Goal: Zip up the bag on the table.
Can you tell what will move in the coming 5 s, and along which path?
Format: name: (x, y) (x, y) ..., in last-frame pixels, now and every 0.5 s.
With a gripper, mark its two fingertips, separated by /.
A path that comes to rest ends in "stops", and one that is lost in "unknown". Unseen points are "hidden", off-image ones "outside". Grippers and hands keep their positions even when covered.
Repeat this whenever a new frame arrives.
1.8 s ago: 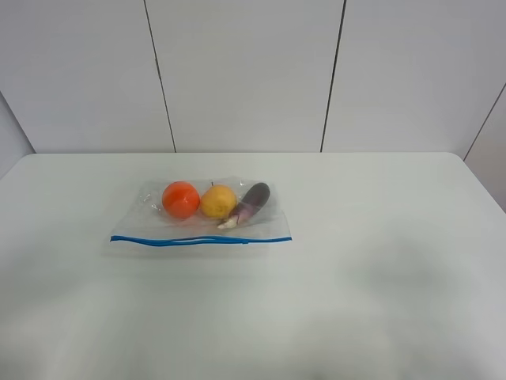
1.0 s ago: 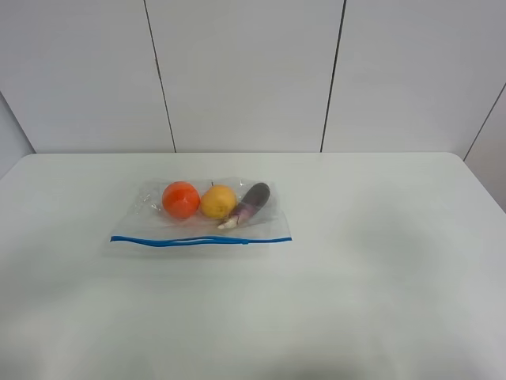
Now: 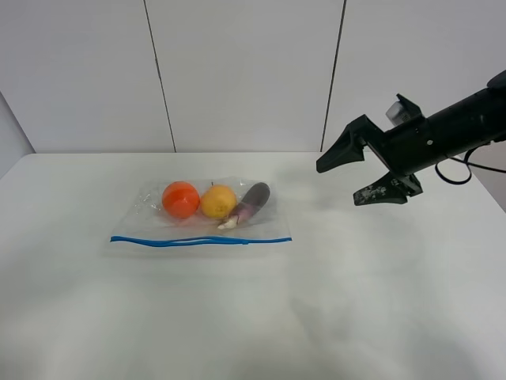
right gripper: (318, 169)/(355, 200) (285, 205)/(321, 233) (264, 229)/(294, 252) (264, 235)/(282, 250) (269, 241)/(277, 250) (270, 241)/(277, 249) (271, 240)/(279, 248) (270, 238)/(280, 247) (272, 237)/(279, 245) (272, 237)/(275, 242) (266, 227)/(269, 232)

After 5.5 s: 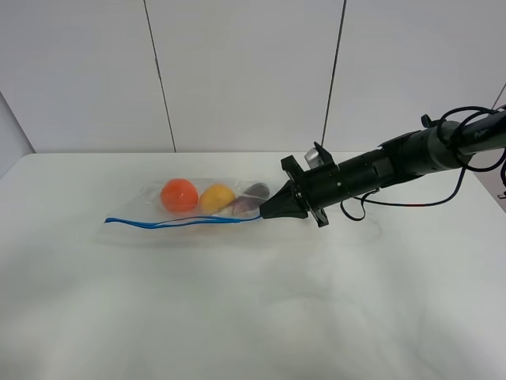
left gripper: outside outside outside (75, 127)/(74, 141) (184, 125)/(186, 154) (213, 133)/(226, 195) (221, 166)/(231, 214) (228, 195)/(233, 216) (231, 202)/(233, 209) stops
right gripper: (260, 211)/(263, 217) (258, 207)/(261, 212) (255, 202)/(258, 207) stops

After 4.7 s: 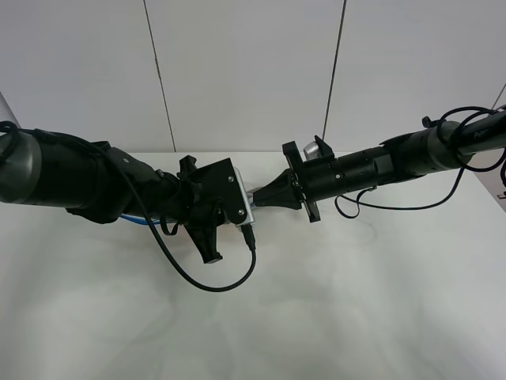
left gripper: (232, 203)/(233, 208) (230, 203)/(231, 208) (212, 192)/(213, 197) (180, 181)/(181, 186) (141, 175)/(142, 180) (132, 175)/(133, 180) (123, 171)/(121, 184) (113, 167)/(108, 188) (104, 146)/(106, 165) (94, 117)/(111, 133) (77, 151)/(39, 168)

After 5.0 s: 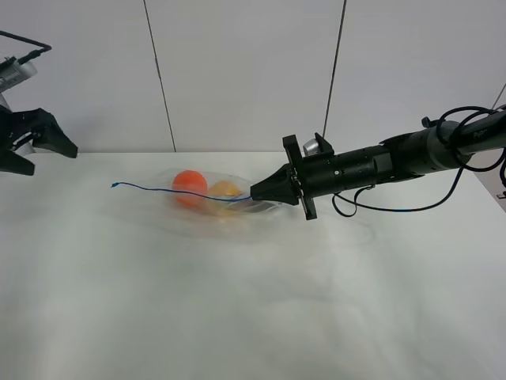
clear zip bag with blue zipper holding produce: (203, 196) (203, 196) (203, 196) (203, 196) (203, 195) (204, 196) (205, 200) (207, 204) stops
left gripper: (76, 154)/(33, 171) (76, 188)/(21, 192) (38, 231)/(7, 234) (17, 255)/(0, 257) outside outside outside outside outside outside outside
right gripper: (251, 193)/(252, 199) (251, 193)/(252, 199) (250, 192)/(252, 198) (250, 191)/(252, 197) (250, 190)/(251, 196) (257, 187)/(262, 191) (293, 174)/(318, 175) (328, 160)/(373, 158) (365, 160)/(415, 158) (421, 213)/(471, 208) outside

